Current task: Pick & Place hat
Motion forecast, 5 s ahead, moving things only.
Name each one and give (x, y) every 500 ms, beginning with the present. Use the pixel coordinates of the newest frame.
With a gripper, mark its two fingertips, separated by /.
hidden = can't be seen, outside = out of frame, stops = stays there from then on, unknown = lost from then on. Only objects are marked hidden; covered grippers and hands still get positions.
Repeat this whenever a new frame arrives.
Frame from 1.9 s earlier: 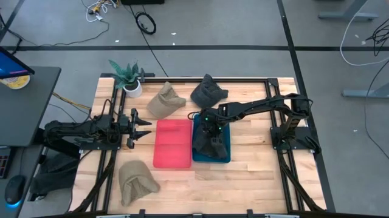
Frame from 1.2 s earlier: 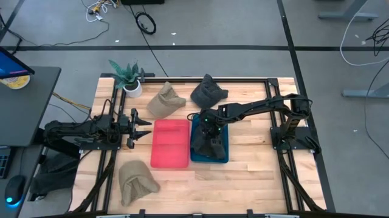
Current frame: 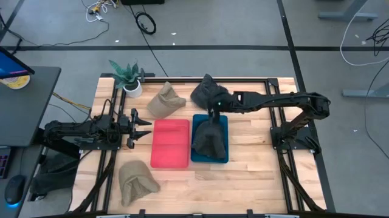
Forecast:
dark grey cap: (208, 93) (208, 93) (208, 93) (208, 93) (208, 93) (207, 94) (205, 94) (203, 98) (204, 97) (204, 103) (205, 108)
robot's right gripper: (205, 110)/(207, 101) (197, 98)/(200, 90) (207, 87)/(212, 82) (208, 88)/(213, 84) (207, 93)/(211, 89) (207, 96)/(211, 92) (204, 95)/(209, 93) (202, 100)/(205, 96) (204, 98)/(204, 97) (205, 93)/(205, 93) (208, 102)/(208, 102)

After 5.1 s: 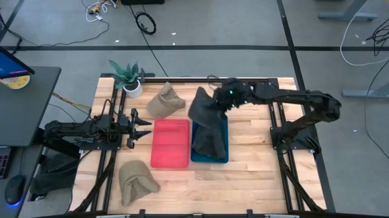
dark grey cap: (205, 109) (206, 136) (207, 142) (210, 139) (210, 139) (210, 139) (213, 138) (218, 137) stops
blue tray: (210, 139) (210, 139) (210, 139) (211, 137) (211, 137) (211, 137) (215, 136) (220, 134) stops
robot's right gripper: (210, 108)/(210, 107) (209, 134)/(209, 134) (212, 142)/(212, 142) (213, 140)/(213, 140) (214, 138)/(213, 133) (198, 137)/(196, 130) (202, 142)/(201, 137) (208, 138)/(208, 134) (206, 136)/(206, 132) (208, 127)/(207, 122) (224, 118)/(223, 112)

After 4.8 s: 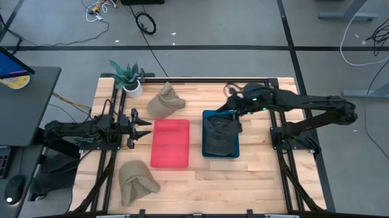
robot's left gripper: (152, 124)/(151, 131) (152, 124)/(151, 131) (152, 123)/(151, 130) (152, 123)/(151, 130) (152, 123)/(151, 130) (152, 123)/(151, 130) (152, 123)/(151, 130) (152, 123)/(151, 130) (152, 123)/(151, 130) (152, 123)/(151, 129) (148, 120)/(145, 125)
robot's right gripper: (216, 117)/(216, 112) (235, 126)/(232, 120) (249, 124)/(248, 118) (259, 125)/(257, 119) (263, 132)/(260, 126) (253, 130)/(251, 124) (242, 126)/(242, 121) stops

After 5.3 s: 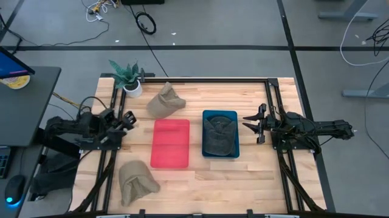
robot's left gripper: (133, 127)/(126, 133) (113, 134)/(104, 141) (118, 163)/(108, 171) (143, 187)/(137, 198) (149, 184)/(147, 194) (140, 177)/(142, 184) (130, 184)/(133, 188) (131, 180)/(134, 185) (134, 172)/(137, 176) stops

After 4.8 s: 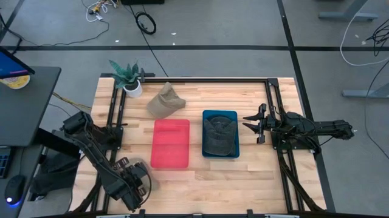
khaki cap: (137, 180) (137, 179) (136, 178) (138, 174) (150, 164) (169, 152) (180, 146) (177, 146) stops
robot's left gripper: (135, 173)/(138, 178) (130, 172)/(133, 176) (129, 173)/(132, 177) (129, 174)/(129, 174) (144, 162)/(144, 162) (164, 139)/(164, 140) (176, 139)/(176, 139) (172, 140)/(172, 140) (171, 143)/(171, 145) (172, 139)/(173, 145) (171, 129)/(173, 135)

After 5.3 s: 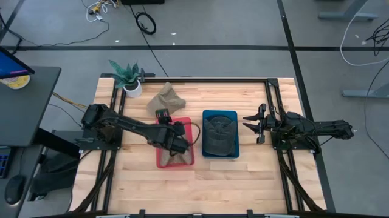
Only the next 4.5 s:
khaki cap: (165, 102) (165, 102) (165, 102) (165, 102) (165, 101) (162, 99) (162, 101) (172, 120) (174, 138) (175, 144)
robot's left gripper: (169, 119)/(170, 125) (168, 116)/(166, 124) (164, 101)/(162, 109) (164, 97)/(163, 105) (165, 100)/(164, 106) (160, 98)/(160, 98) (161, 96)/(161, 97) (171, 123)/(171, 123) (173, 140)/(173, 140) (174, 145)/(174, 145)

